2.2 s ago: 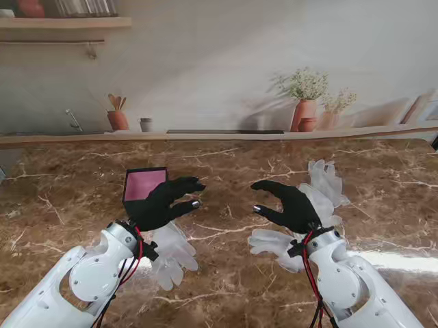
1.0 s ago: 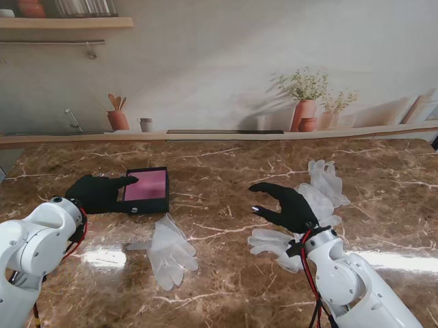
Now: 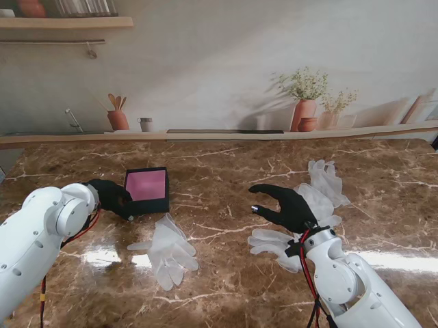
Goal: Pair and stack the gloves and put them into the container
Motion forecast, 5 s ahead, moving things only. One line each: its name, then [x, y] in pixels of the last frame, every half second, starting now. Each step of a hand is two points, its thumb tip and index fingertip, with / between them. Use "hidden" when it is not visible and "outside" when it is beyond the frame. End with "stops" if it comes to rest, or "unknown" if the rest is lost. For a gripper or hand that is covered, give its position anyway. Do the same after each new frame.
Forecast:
black box with pink interior: [146, 191] [149, 186] [168, 178] [207, 169] [230, 172] [240, 175] [241, 180] stops
left robot hand: [131, 219]/[131, 200] [131, 199]/[133, 184] [152, 189]/[156, 172] [191, 179]/[196, 162] [215, 181]/[219, 164] [225, 187]/[229, 171] [226, 195]/[230, 179] [225, 195]/[228, 175] [209, 196]/[210, 171] [181, 208]/[184, 187] [160, 217]/[174, 199]
right robot hand: [252, 208]/[249, 190] [252, 207]/[250, 189] [254, 205]/[252, 188] [257, 204]/[255, 186] [260, 203]/[258, 185] [263, 201]/[261, 184] [263, 201]/[261, 184] [261, 203]/[259, 186] [252, 211]/[251, 191] [235, 219]/[236, 198] [232, 217]/[233, 196]

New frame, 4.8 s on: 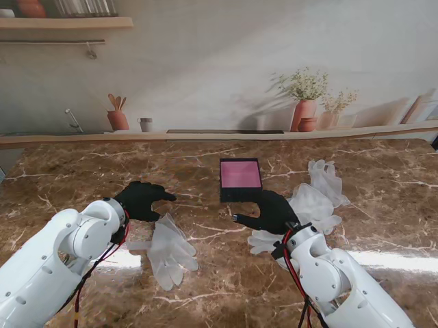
translucent white glove: [169, 251] [169, 251] [169, 251] [184, 240] [202, 227] [210, 222] [213, 221] [211, 233] [208, 249] [205, 265] [208, 257]
left robot hand: [160, 217]/[175, 199] [161, 217]/[172, 200] [164, 223]/[171, 213] [178, 210]/[182, 202] [193, 198]/[195, 192] [203, 197]/[204, 191] [195, 200]/[196, 195] [193, 209]/[194, 203] [194, 219]/[194, 213] [194, 229]/[194, 223] [202, 220]/[202, 214]
right robot hand: [233, 217]/[234, 196] [231, 217]/[232, 196] [233, 217]/[233, 195] [229, 221]/[229, 199] [223, 223]/[226, 198] [220, 216]/[222, 193] [221, 209]/[222, 195] [219, 214]/[221, 202] [216, 221]/[219, 211] [213, 229]/[218, 220] [218, 218]/[223, 210]

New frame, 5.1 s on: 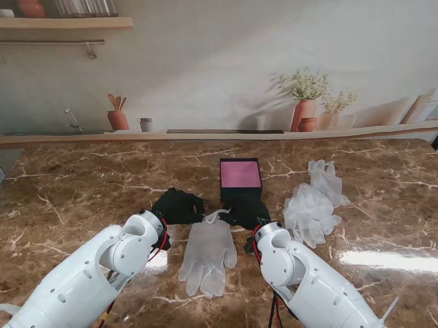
translucent white glove: [280, 249] [280, 249] [280, 249] [280, 249] [280, 249] [280, 249] [280, 249] [280, 248] [276, 245] [266, 231] [244, 227]
left robot hand: [204, 219]/[203, 212] [200, 216]/[199, 209] [197, 209]/[195, 197] [195, 201]/[191, 185] [193, 199]/[189, 180] [192, 200]/[189, 180] [194, 200]/[190, 180] [194, 200]/[191, 180] [197, 203]/[195, 183] [211, 223]/[213, 198] [238, 236]/[234, 206]
right robot hand: [219, 216]/[224, 208] [228, 217]/[231, 208] [252, 223]/[256, 212] [278, 229]/[282, 215] [296, 239]/[301, 225] [299, 250]/[302, 236] [296, 247]/[299, 233] [292, 253]/[298, 238] [288, 243]/[288, 231] [268, 221]/[268, 211] [247, 216]/[247, 205]

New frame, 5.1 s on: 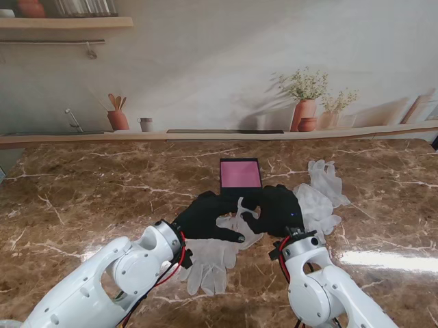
translucent white glove: [240, 226] [228, 223] [220, 213] [220, 212] [224, 210] [220, 220] [216, 234] [218, 243] [218, 243] [215, 242] [210, 241]
left robot hand: [244, 238]/[238, 207] [237, 227]/[232, 202] [229, 211]/[222, 191] [229, 210]/[222, 190] [224, 215]/[214, 197] [213, 228]/[207, 210] [194, 232]/[201, 215] [193, 228]/[199, 206] [212, 234]/[218, 208] [218, 231]/[218, 209] [211, 217]/[212, 205]
right robot hand: [243, 215]/[243, 204] [240, 211]/[229, 194] [240, 208]/[255, 207] [229, 223]/[244, 212] [242, 210]/[245, 199] [246, 204]/[252, 193] [243, 206]/[247, 195] [235, 215]/[234, 204] [229, 215]/[227, 204] [223, 217]/[221, 206] [215, 218]/[215, 205]

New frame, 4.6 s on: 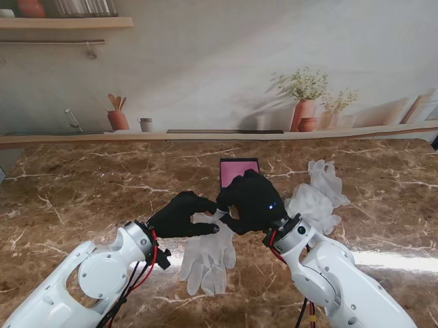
translucent white glove: [214, 241] [209, 241] [207, 238] [210, 238] [209, 240] [209, 243] [207, 258] [203, 274] [206, 267] [208, 262] [207, 256]
left robot hand: [218, 229]/[216, 209] [208, 213]/[211, 203] [209, 210]/[214, 203] [207, 213]/[211, 206] [202, 217]/[205, 209] [199, 218]/[200, 209] [196, 244]/[194, 228] [190, 265]/[187, 248] [193, 251]/[190, 236] [192, 242]/[189, 228] [187, 239]/[184, 230]
right robot hand: [222, 217]/[219, 206] [212, 219]/[214, 204] [205, 235]/[214, 201] [216, 219]/[219, 205] [218, 217]/[221, 207] [221, 217]/[224, 207] [217, 233]/[222, 223] [211, 253]/[216, 243] [210, 238]/[214, 227] [211, 226]/[215, 216] [212, 220]/[216, 210]

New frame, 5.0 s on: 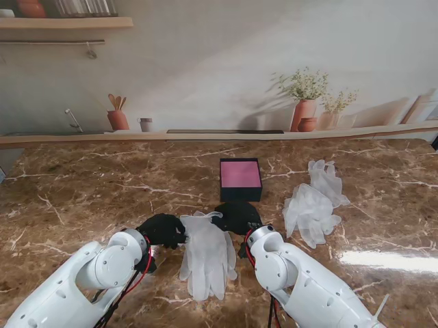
translucent white glove: [208, 254] [208, 254] [208, 254] [208, 254] [208, 254] [207, 256] [208, 258] [209, 259] [210, 261] stops
left robot hand: [187, 239]/[184, 230] [185, 238]/[183, 232] [184, 227]/[182, 217] [183, 215]/[180, 202] [183, 212]/[181, 198] [184, 211]/[181, 199] [185, 210]/[182, 199] [187, 210]/[184, 199] [188, 210]/[185, 199] [187, 209]/[184, 198] [184, 208]/[180, 197]
right robot hand: [212, 220]/[216, 210] [216, 221]/[220, 211] [211, 224]/[215, 207] [207, 227]/[209, 203] [208, 228]/[211, 206] [213, 229]/[209, 215] [215, 239]/[209, 229] [216, 250]/[210, 243] [214, 263]/[210, 257] [209, 264]/[200, 252] [209, 257]/[182, 243]

